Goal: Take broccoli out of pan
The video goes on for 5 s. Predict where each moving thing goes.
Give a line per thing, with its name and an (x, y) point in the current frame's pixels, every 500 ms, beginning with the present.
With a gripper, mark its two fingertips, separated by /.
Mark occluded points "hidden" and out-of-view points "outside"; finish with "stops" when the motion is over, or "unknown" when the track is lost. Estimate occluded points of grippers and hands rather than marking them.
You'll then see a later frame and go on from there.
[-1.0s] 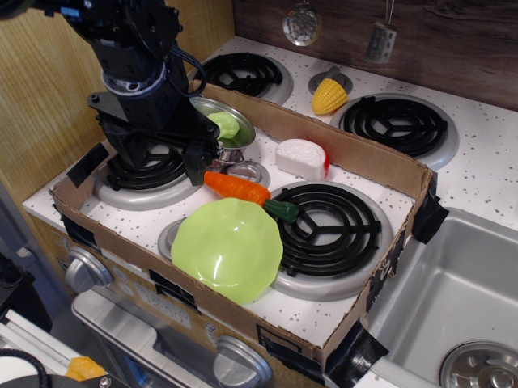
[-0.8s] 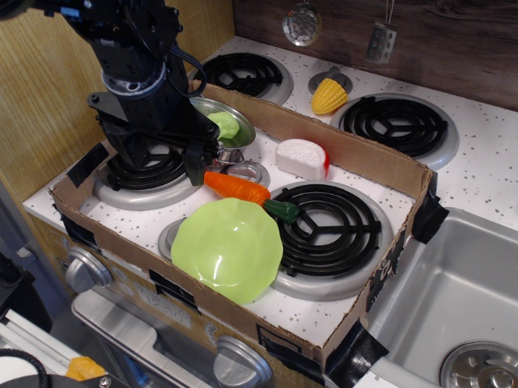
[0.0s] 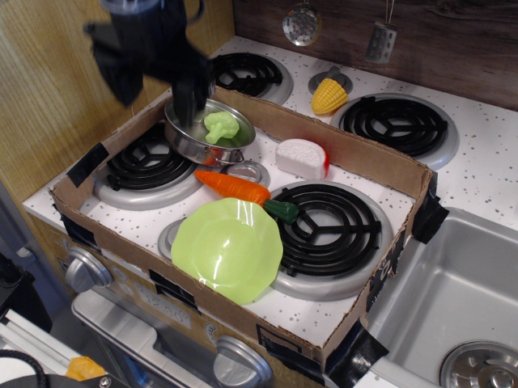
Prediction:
green toy broccoli: (221, 127) (221, 127) (221, 127) (221, 127) (221, 127) (221, 127) (221, 127) (219, 126) (197, 99) (236, 41) (272, 114)
black robot gripper: (127, 105)/(189, 127) (144, 73)/(195, 95) (183, 66)/(228, 87) (194, 92)/(238, 112) (202, 112)/(243, 132) (191, 122)/(232, 141) (189, 129)/(231, 145) (195, 128)/(229, 145) (177, 102)/(206, 120) (210, 41)/(245, 69) (244, 124)/(289, 140)

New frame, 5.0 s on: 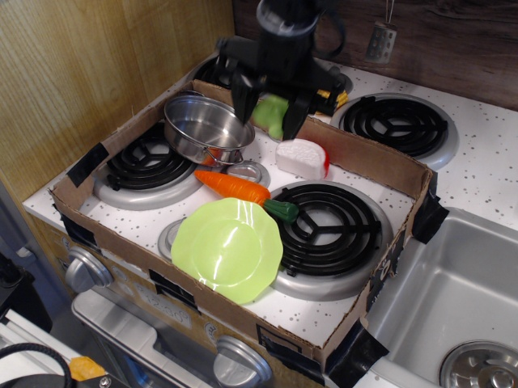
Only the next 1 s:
green toy broccoli: (272, 114) (302, 142) (304, 166)
black robot gripper: (244, 124)/(289, 140) (275, 153)/(320, 166) (281, 175)/(321, 188)

